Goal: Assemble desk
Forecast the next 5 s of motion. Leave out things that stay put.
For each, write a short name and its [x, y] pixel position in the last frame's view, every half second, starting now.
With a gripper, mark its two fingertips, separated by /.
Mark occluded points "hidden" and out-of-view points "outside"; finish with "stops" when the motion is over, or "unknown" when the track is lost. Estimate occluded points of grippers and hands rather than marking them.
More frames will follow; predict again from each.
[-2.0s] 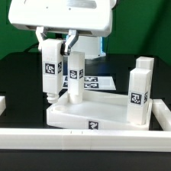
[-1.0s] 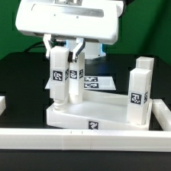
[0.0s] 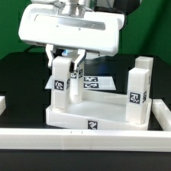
white desk leg: [61, 86] [57, 86] [57, 86] [57, 86] [57, 86] [57, 86] [57, 86] [58, 86] [57, 86] [56, 86] [56, 87]
white desk top with attached legs: [100, 109] [98, 108] [98, 108] [98, 108] [98, 108] [98, 108] [98, 108] [98, 108] [97, 108] [96, 109] [95, 108]
gripper: [56, 68]/[70, 71] [51, 68]/[74, 72] [43, 58]/[75, 63] [40, 53]/[72, 57] [37, 60]/[69, 64] [39, 64]/[71, 67] [43, 63]/[75, 66] [51, 65]/[66, 66] [51, 65]/[65, 66] [52, 64]/[62, 67] [54, 65]/[59, 69]

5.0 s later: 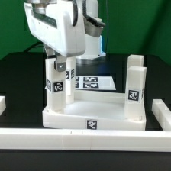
white desk leg: [56, 87] [55, 87] [55, 87] [55, 87] [55, 87] [54, 87] [51, 86] [52, 87] [53, 87] [54, 88] [55, 88]
white desk top with attached legs: [95, 108] [95, 108] [95, 108] [95, 108] [95, 108] [93, 108] [90, 108] [91, 108] [92, 108] stops
gripper: [54, 65]/[59, 69] [55, 65]/[57, 70] [51, 64]/[62, 74] [45, 65]/[67, 73] [37, 67]/[68, 71] [35, 69]/[69, 70] [44, 70]/[59, 70] [44, 70]/[59, 71] [45, 69]/[56, 72] [48, 70]/[53, 73] [52, 70]/[51, 74]

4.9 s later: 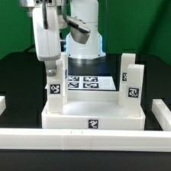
white desk leg: [55, 88] [54, 88] [54, 88] [54, 88] [54, 88] [54, 88] [54, 88] [53, 89] [50, 89] stops
white desk top with attached legs: [92, 108] [93, 108] [93, 108] [93, 108] [93, 108] [92, 108] [92, 108] [92, 108] [93, 112] stops
gripper: [51, 69]/[51, 74] [52, 67]/[53, 76] [47, 67]/[60, 76] [42, 70]/[69, 76] [38, 71]/[71, 74] [44, 72]/[64, 73] [47, 72]/[61, 74] [46, 72]/[57, 75] [44, 72]/[47, 76] [47, 72]/[46, 76] [47, 70]/[47, 79]

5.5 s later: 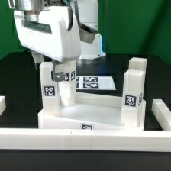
white desk top with attached legs: [94, 112] [94, 112] [94, 112] [91, 112] [90, 112] [90, 112] stops
gripper: [42, 71]/[56, 79] [37, 72]/[63, 77] [32, 74]/[65, 75] [39, 74]/[56, 74] [39, 74]/[54, 75] [38, 73]/[49, 76] [41, 73]/[45, 77] [46, 73]/[45, 78] [42, 71]/[49, 80] [35, 71]/[56, 78] [31, 74]/[62, 78]

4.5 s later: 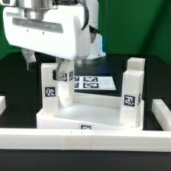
gripper: [35, 71]/[56, 78] [31, 74]/[62, 78] [33, 77]/[67, 78] [41, 77]/[56, 78] [40, 77]/[55, 78] [42, 77]/[53, 79] [45, 77]/[51, 80] [46, 76]/[50, 80] [41, 76]/[63, 82] [38, 78]/[70, 81] [35, 77]/[69, 78]

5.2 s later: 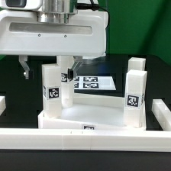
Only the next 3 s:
white desk leg: [52, 92] [51, 91] [46, 91] [44, 90] [48, 87] stops
white desk top with attached legs: [94, 113] [91, 113] [88, 113] [86, 112] [92, 109] stops
gripper: [33, 78]/[67, 78] [41, 78]/[58, 78] [40, 77]/[55, 78] [37, 76]/[50, 79] [42, 73]/[53, 77] [41, 68]/[63, 74] [47, 59]/[70, 64]

